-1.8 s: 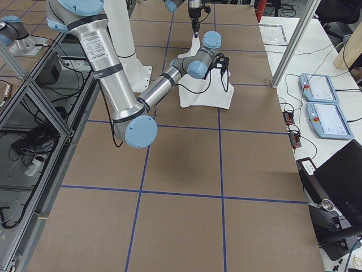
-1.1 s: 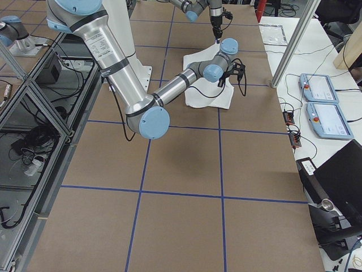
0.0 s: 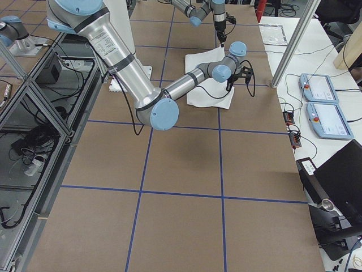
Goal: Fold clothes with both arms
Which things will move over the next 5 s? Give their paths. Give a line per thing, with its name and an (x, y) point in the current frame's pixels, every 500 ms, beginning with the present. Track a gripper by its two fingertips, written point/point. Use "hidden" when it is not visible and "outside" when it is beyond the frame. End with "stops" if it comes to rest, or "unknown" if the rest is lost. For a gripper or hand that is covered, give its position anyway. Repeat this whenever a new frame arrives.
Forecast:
robot's left gripper: (222, 47)/(222, 48) (222, 47)/(223, 48) (221, 44)/(226, 47) (222, 41)/(225, 44) (220, 38)/(223, 41) (220, 35)/(223, 38) stops
robot's right gripper: (228, 91)/(228, 91) (228, 87)/(227, 91) (230, 82)/(228, 93) (226, 91)/(226, 103) (210, 90)/(207, 102) (208, 88)/(205, 99) (201, 88)/(198, 99) (193, 95)/(190, 105) (191, 95)/(189, 102) (190, 101)/(190, 101) (191, 104)/(191, 104)

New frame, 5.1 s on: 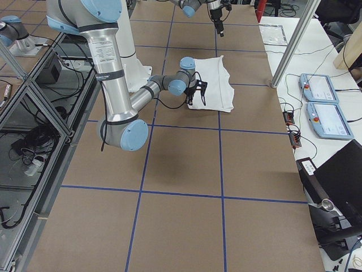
white garment: (210, 84) (200, 90) (190, 96) (181, 100) (173, 101) (168, 102) stops
robot's left gripper: (219, 35)/(222, 37) (219, 35)/(221, 38) (218, 35)/(221, 38) (218, 35)/(221, 38) (218, 35)/(221, 38) (210, 42)/(212, 44) (191, 56)/(194, 58) (177, 65)/(180, 69) (175, 69)/(178, 73) (175, 70)/(178, 74) (176, 72)/(176, 73)
robot's right gripper: (191, 104)/(191, 105) (182, 112)/(182, 112) (164, 114)/(164, 114) (142, 108)/(142, 109) (131, 102)/(130, 104) (150, 85)/(145, 95) (176, 72)/(170, 85) (186, 71)/(180, 84) stops

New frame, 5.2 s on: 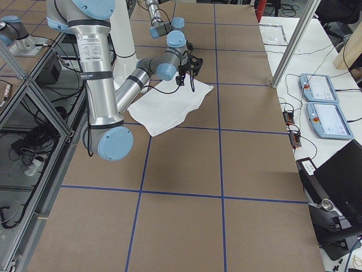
white garment: (169, 101) (182, 93) (194, 85) (201, 84) (209, 82) stops
robot's left gripper: (178, 71)/(178, 72) (193, 64)/(193, 65) (209, 57)/(210, 58) (226, 60)/(226, 61) (234, 65)/(235, 65) (235, 63)/(237, 66) (238, 56)/(242, 60) (231, 43)/(234, 46) (223, 32)/(224, 34) (220, 28)/(221, 28) (220, 27)/(220, 28)
robot's right gripper: (189, 72)/(183, 85) (192, 71)/(186, 85) (194, 72)/(188, 85) (195, 73)/(188, 87) (196, 74)/(189, 88) (197, 76)/(191, 89) (200, 79)/(195, 92) (213, 81)/(209, 93) (224, 80)/(223, 90) (231, 84)/(232, 92) (233, 87)/(235, 95)

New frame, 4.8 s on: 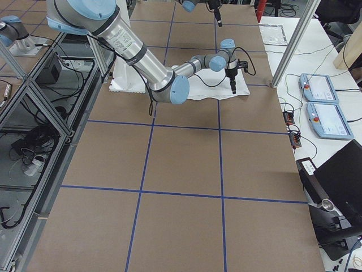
robot's right gripper: (233, 86)/(234, 94) (234, 88)/(236, 96) (235, 90)/(236, 98) (235, 92)/(238, 99) (237, 94)/(240, 100) (236, 99)/(240, 106) (236, 96)/(240, 103) (234, 89)/(238, 96) (226, 90)/(230, 97) (222, 94)/(225, 101) (219, 95)/(222, 102)

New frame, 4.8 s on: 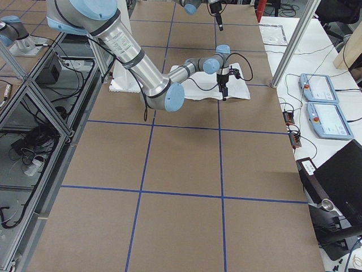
robot's right gripper: (220, 94)/(224, 101) (217, 97)/(221, 104) (216, 98)/(220, 105) (214, 93)/(218, 101) (208, 91)/(212, 98) (202, 91)/(206, 98) (201, 91)/(205, 98) (199, 93)/(203, 100) (197, 97)/(201, 104) (192, 101)/(196, 108) (190, 96)/(194, 104)

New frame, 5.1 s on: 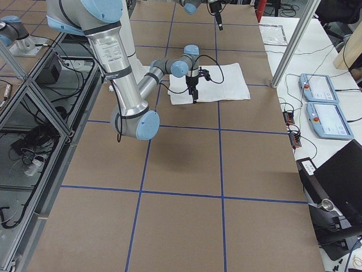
robot's left gripper: (221, 30)/(221, 31) (209, 33)/(211, 33) (189, 48)/(193, 49) (171, 60)/(176, 64) (168, 66)/(173, 70) (170, 67)/(175, 71) (171, 68)/(175, 71) (173, 69)/(176, 71) (174, 68)/(174, 68) stops
robot's right gripper: (190, 95)/(194, 103) (189, 85)/(193, 94) (188, 76)/(191, 86) (189, 71)/(190, 82) (190, 70)/(192, 82) (191, 71)/(192, 82) (191, 71)/(193, 82) (192, 72)/(193, 83) (190, 74)/(191, 85) (183, 76)/(180, 86) (177, 83)/(171, 91)

